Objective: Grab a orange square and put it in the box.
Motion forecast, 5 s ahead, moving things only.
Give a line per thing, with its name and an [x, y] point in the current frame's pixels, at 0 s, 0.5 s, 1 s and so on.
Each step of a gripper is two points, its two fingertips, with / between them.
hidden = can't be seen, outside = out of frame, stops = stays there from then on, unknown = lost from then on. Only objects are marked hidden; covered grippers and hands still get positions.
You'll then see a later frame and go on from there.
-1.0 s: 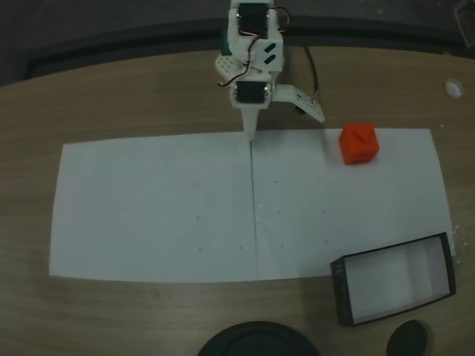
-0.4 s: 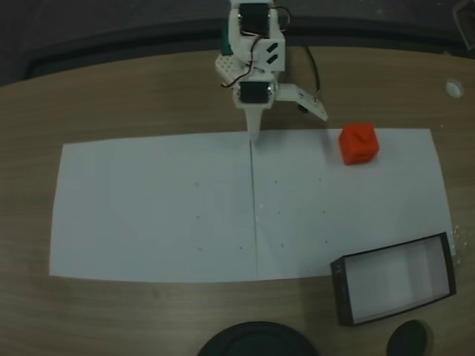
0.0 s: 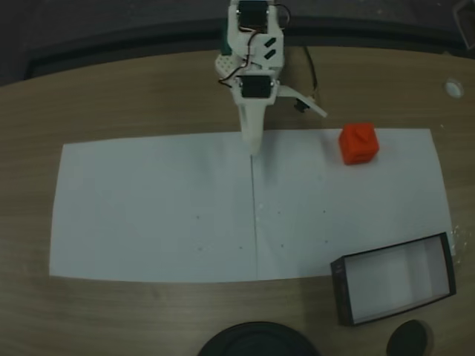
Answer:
orange cube: [358, 143] [358, 143] [358, 143] [358, 143] [358, 143] [358, 145] [376, 140] [419, 216] [428, 256] [414, 266] [407, 268]
gripper: [252, 156]/[248, 153] [287, 106]/[266, 119] [369, 109]/[323, 90] [384, 127]/[338, 107] [380, 142]/[339, 118] [374, 151]/[338, 128] [398, 150]/[368, 136] outside/[467, 182] [465, 263]/[439, 249] [436, 281]/[415, 262] [431, 281]/[411, 261]

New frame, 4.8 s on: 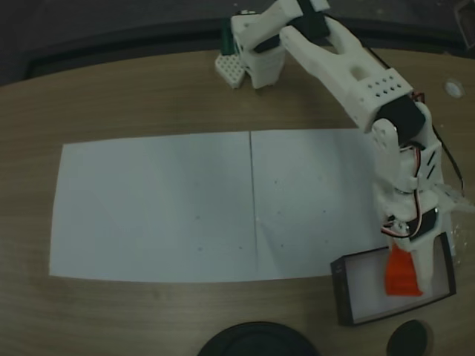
orange cube: [405, 269] [410, 266] [393, 272] [380, 278] stops
gripper: [434, 280]/[414, 261] [431, 278]/[408, 254] [436, 269]/[407, 240] [417, 279]/[401, 258] outside outside outside [236, 57]/[236, 57] [236, 160]/[236, 160] [244, 155]/[244, 155] [247, 153]/[247, 153]

